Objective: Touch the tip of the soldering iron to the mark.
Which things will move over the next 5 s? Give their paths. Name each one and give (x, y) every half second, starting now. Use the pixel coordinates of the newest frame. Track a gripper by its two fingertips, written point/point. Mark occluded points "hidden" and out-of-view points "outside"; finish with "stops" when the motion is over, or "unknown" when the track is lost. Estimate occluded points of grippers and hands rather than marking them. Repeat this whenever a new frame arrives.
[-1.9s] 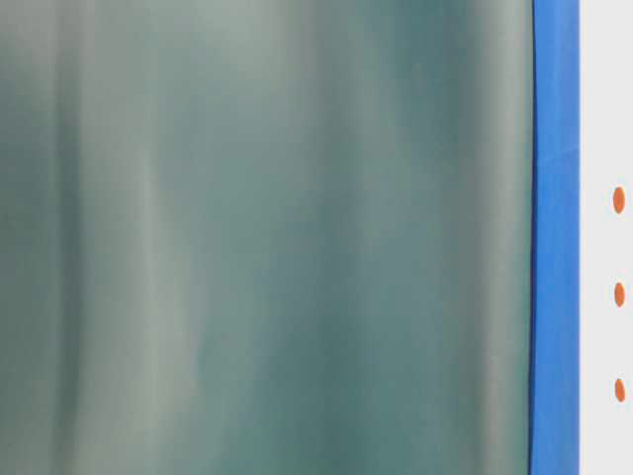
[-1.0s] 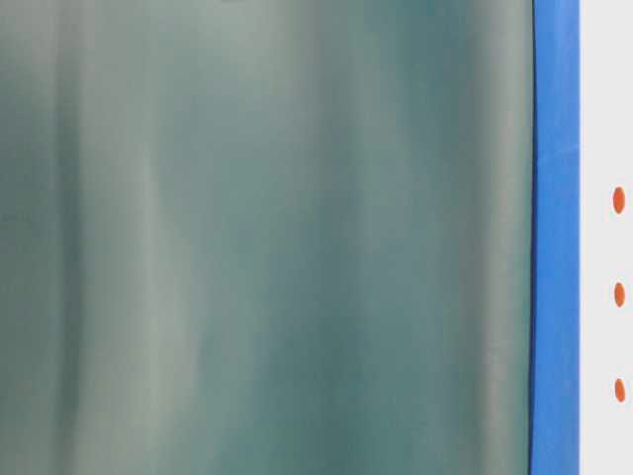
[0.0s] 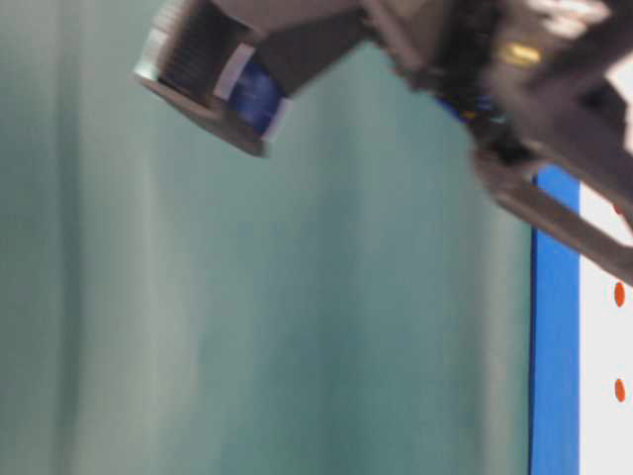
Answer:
red-handled soldering iron: hidden hidden hidden hidden hidden (467, 267) (462, 265) (426, 265) (425, 243) (456, 207) (463, 199)
black robot gripper: (631, 252)/(631, 292) outside outside outside outside (515, 226)/(502, 241) (498, 234)/(487, 246) (451, 242)/(441, 252) (446, 220)/(437, 230) (475, 180)/(467, 191) (482, 171)/(474, 183)

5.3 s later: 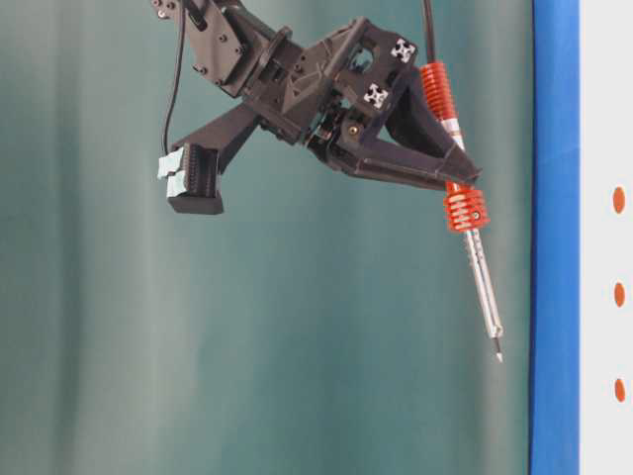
red-handled soldering iron: (463, 199) (479, 205) (546, 219) (571, 226) (572, 226) (572, 226) (554, 227) (465, 232) (419, 227) (420, 191) (420, 125)
black robot gripper: (482, 171)/(474, 183) (497, 179)/(489, 190) (565, 191)/(556, 205) (592, 196)/(583, 211) (592, 196)/(584, 211) (592, 196)/(584, 211) (574, 198)/(565, 212) (484, 204)/(475, 217) (437, 199)/(429, 211) (438, 164)/(430, 175) (439, 96)/(431, 108)

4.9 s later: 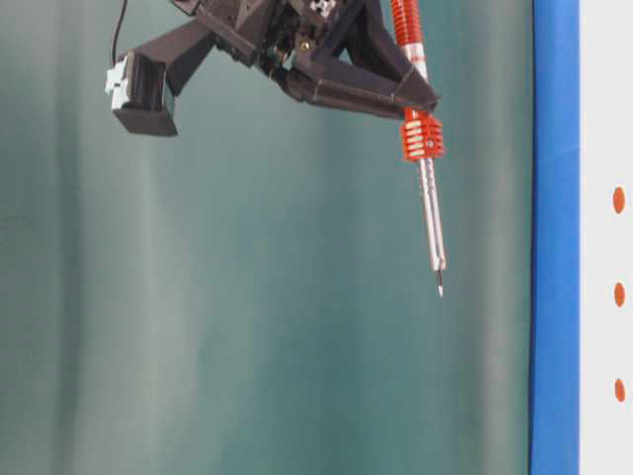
red-handled soldering iron: (420, 127) (418, 119) (418, 119) (436, 120) (528, 129) (544, 131) (559, 132) (569, 134) (571, 134) (546, 139) (464, 146)
black robot gripper: (439, 98)/(431, 110) (438, 89)/(430, 102) (438, 89)/(430, 102) (456, 91)/(448, 104) (544, 99)/(536, 113) (561, 100)/(553, 115) (578, 101)/(570, 117) (588, 102)/(580, 119) (590, 102)/(582, 119) (563, 108)/(555, 123) (481, 116)/(472, 129)

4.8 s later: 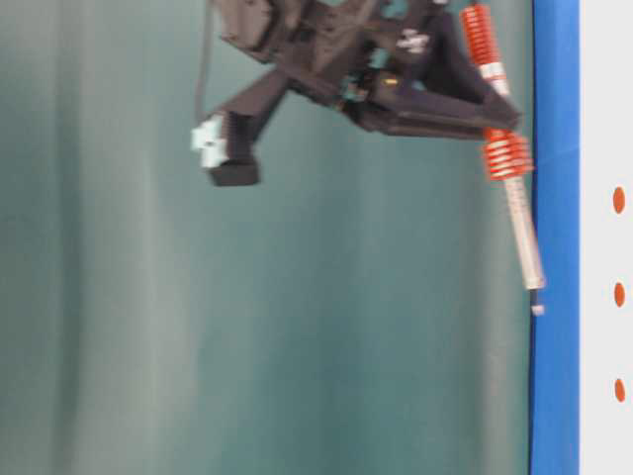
red-handled soldering iron: (505, 146) (397, 144) (357, 137) (356, 93) (357, 27) (364, 14) (369, 12) (401, 11) (484, 28) (520, 35) (542, 38)
black robot gripper: (521, 117)/(512, 130) (415, 115)/(406, 128) (375, 110)/(366, 123) (373, 66)/(365, 78) (374, 4)/(366, 12) (380, 0)/(372, 0) (384, 0)/(377, 0) (415, 0)/(407, 0) (497, 0)/(489, 10) (534, 2)/(526, 16) (557, 4)/(549, 20)

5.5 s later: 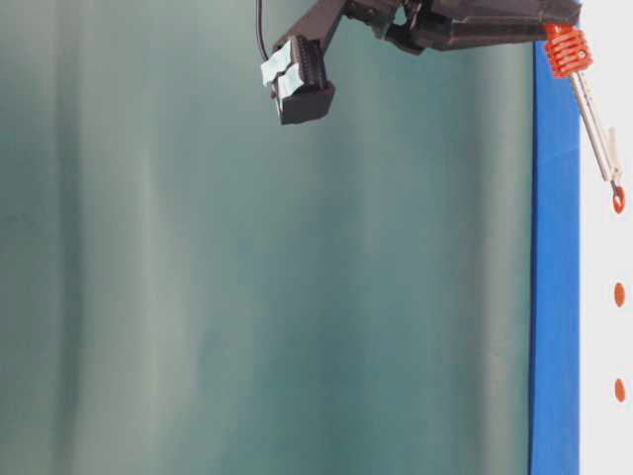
red-handled soldering iron: (564, 42) (564, 41) (537, 39) (471, 37) (407, 35) (373, 1) (426, 0) (470, 15) (495, 199) (510, 312) hidden
black robot gripper: (581, 7)/(573, 24) (582, 6)/(574, 23) (553, 6)/(545, 22) (486, 6)/(478, 19) (425, 3)/(417, 16) (394, 0)/(385, 0) outside (503, 3)/(489, 3) (536, 162)/(520, 176) (556, 259)/(539, 282) outside

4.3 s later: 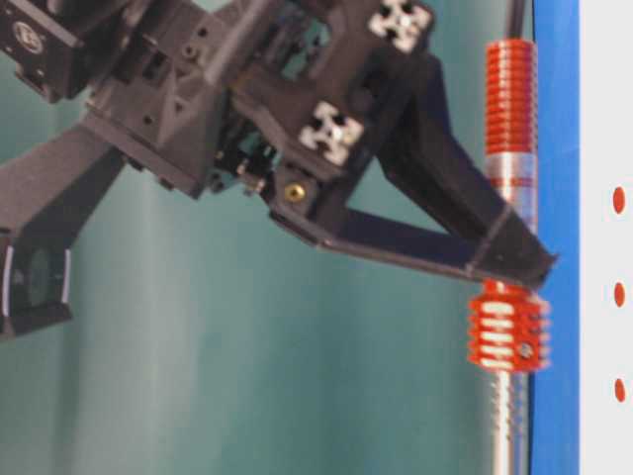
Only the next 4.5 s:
black robot gripper: (556, 259)/(539, 282) outside outside outside outside outside (617, 279)/(594, 282) (542, 266)/(525, 275) (444, 182)/(435, 190) outside

